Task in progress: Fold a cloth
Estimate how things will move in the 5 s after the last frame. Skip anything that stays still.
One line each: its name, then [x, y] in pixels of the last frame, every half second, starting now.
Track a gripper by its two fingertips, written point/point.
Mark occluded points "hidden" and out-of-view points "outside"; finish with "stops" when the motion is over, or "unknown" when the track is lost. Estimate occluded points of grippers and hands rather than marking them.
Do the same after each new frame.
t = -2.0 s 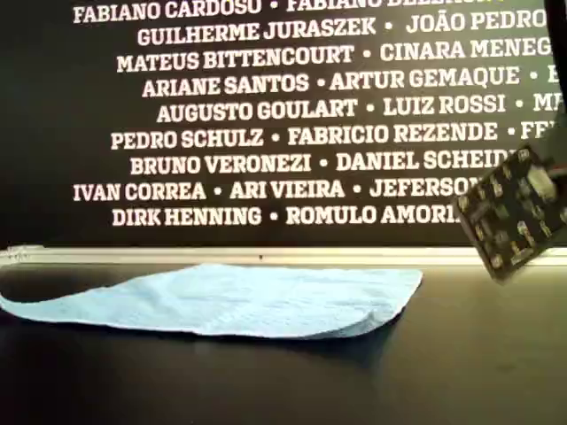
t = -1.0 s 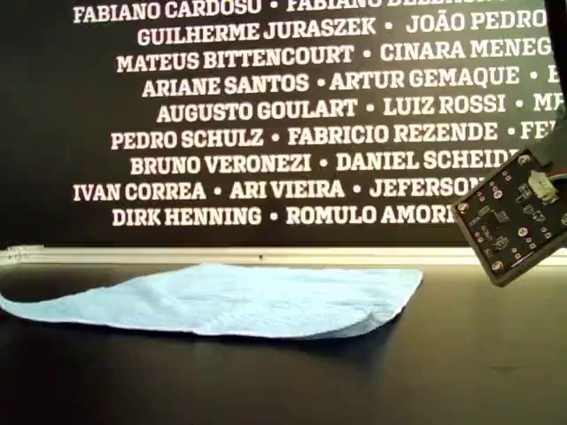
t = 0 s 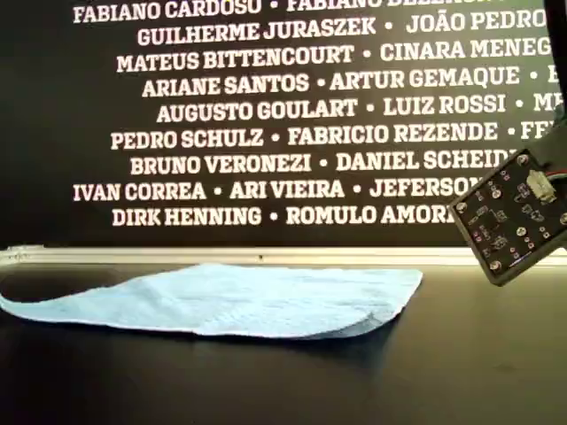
left gripper: outside outside outside outside outside outside outside outside outside [0, 314]/[12, 285] [6, 314]/[24, 284]
right gripper: outside [525, 225]/[516, 217] [478, 180]/[470, 172] [478, 180]/[470, 172] [481, 180]/[472, 172] [473, 192]/[464, 182] [445, 255]/[436, 231] [412, 297]/[401, 267] [396, 286]/[387, 260] [391, 323]/[380, 291] [374, 332]/[363, 301]

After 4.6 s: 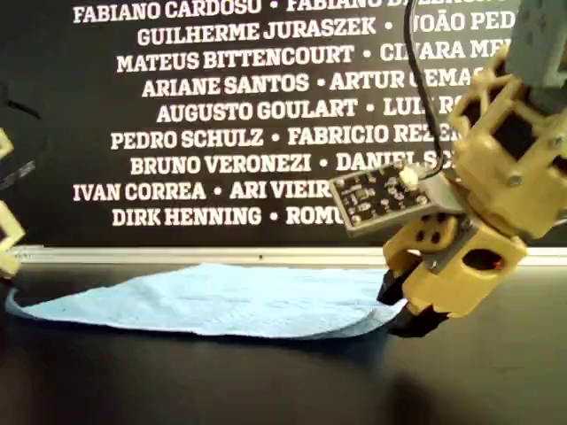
light blue cloth: [237, 301] [237, 301] [237, 301] [237, 301] [236, 302] [224, 305] [204, 310] [209, 303] [223, 277] [223, 275] [235, 269]
left gripper: [0, 314]/[12, 285] [8, 314]/[27, 283] [15, 314]/[41, 282] [16, 314]/[27, 298] [13, 314]/[17, 307] [2, 314]/[5, 307] outside outside [46, 237]/[52, 230] [75, 255]/[80, 248] [89, 259]/[93, 252]
right gripper: [390, 333]/[378, 300] [370, 332]/[359, 301] [350, 331]/[340, 302] [349, 331]/[343, 314] [348, 330]/[346, 323] [352, 323]/[349, 317] [370, 321]/[366, 314] [385, 288]/[379, 282] [368, 218]/[363, 212] [358, 225]/[354, 220] [364, 219]/[361, 213]

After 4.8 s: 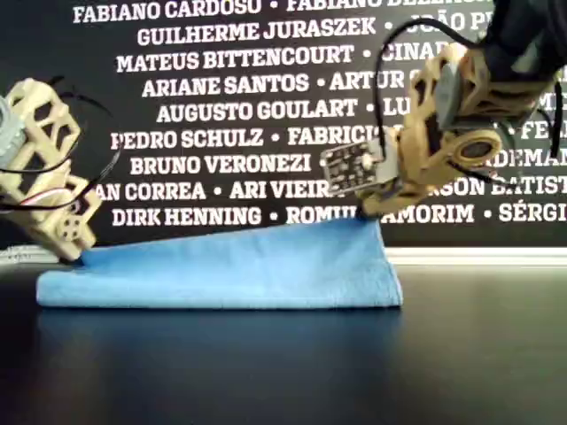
light blue cloth: [234, 270] [237, 267] [231, 272] [225, 276] [221, 279] [217, 277] [203, 275] [214, 288] stops
left gripper: [81, 264]/[85, 258] [102, 251]/[105, 244] [104, 252]/[110, 240] [106, 253]/[115, 236] [107, 254]/[118, 234] [104, 245]/[115, 224] [92, 228]/[105, 205] [92, 277]/[106, 252] [85, 263]/[99, 236] outside outside
right gripper: [361, 219]/[357, 213] [370, 219]/[366, 213] [381, 220]/[374, 209] [391, 221]/[382, 205] [400, 183]/[390, 163] [406, 98]/[396, 78] [408, 81]/[398, 61] [395, 92]/[386, 69] [400, 68]/[393, 45] [420, 45]/[411, 22] outside

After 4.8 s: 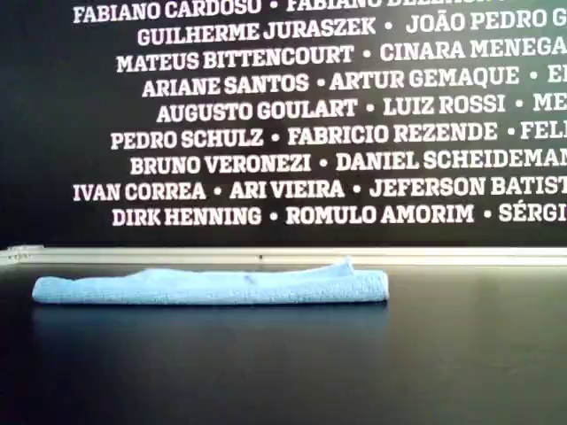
light blue cloth: [214, 288] [214, 288] [214, 288] [214, 288] [214, 288] [214, 288] [216, 287] [220, 287] [224, 287] stops
left gripper: outside outside outside outside outside [14, 304]/[41, 265] [34, 301]/[58, 261] [58, 300]/[80, 258] [76, 300]/[96, 258] [83, 300]/[98, 264] [84, 301]/[89, 287]
right gripper: outside outside [483, 174]/[477, 140] [463, 219]/[457, 186] [416, 287]/[410, 256] [366, 298]/[355, 266] [358, 299]/[347, 269] [358, 299]/[347, 269] [366, 302]/[356, 276] [367, 302]/[360, 283] [366, 302]/[363, 293]

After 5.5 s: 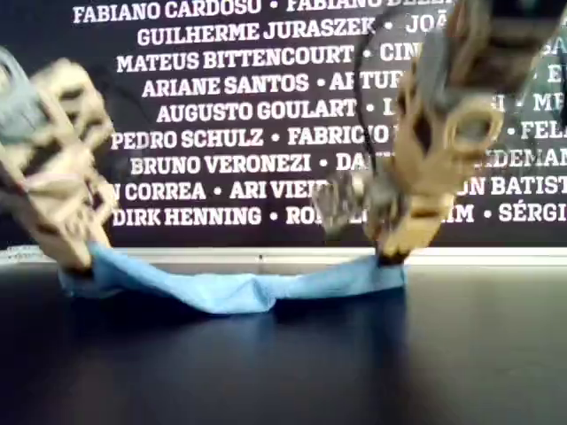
light blue cloth: [230, 286] [225, 277] [210, 301] [215, 312] [223, 319] [221, 320] [221, 320] [221, 319] [220, 319] [213, 318] [177, 308]
left gripper: [89, 277]/[97, 265] [30, 276]/[35, 266] [3, 308]/[6, 297] outside outside outside outside outside outside outside outside
right gripper: [382, 267]/[377, 260] [403, 272]/[399, 265] [413, 308]/[409, 298] [427, 288]/[416, 268] [443, 265]/[426, 234] [458, 275]/[438, 237] [473, 360]/[445, 317] [447, 358]/[413, 312] [433, 346]/[409, 317] [401, 334]/[394, 328] [251, 269]/[244, 262]

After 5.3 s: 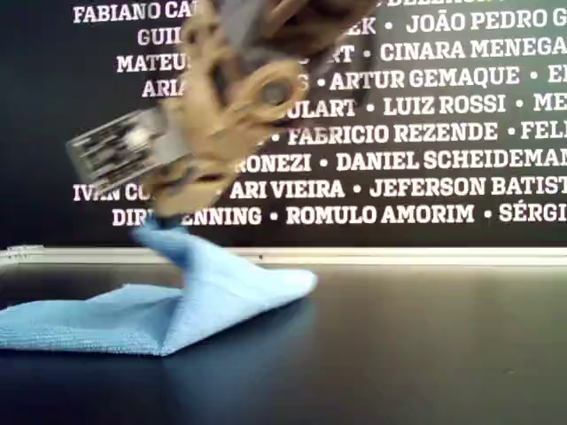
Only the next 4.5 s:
light blue cloth: [155, 302] [132, 305] [119, 310] stops
right gripper: [160, 230]/[154, 223] [92, 234]/[85, 226] [58, 238]/[46, 222] [189, 141]/[175, 118] [366, 25]/[356, 0] outside [545, 57]/[515, 53] outside outside outside

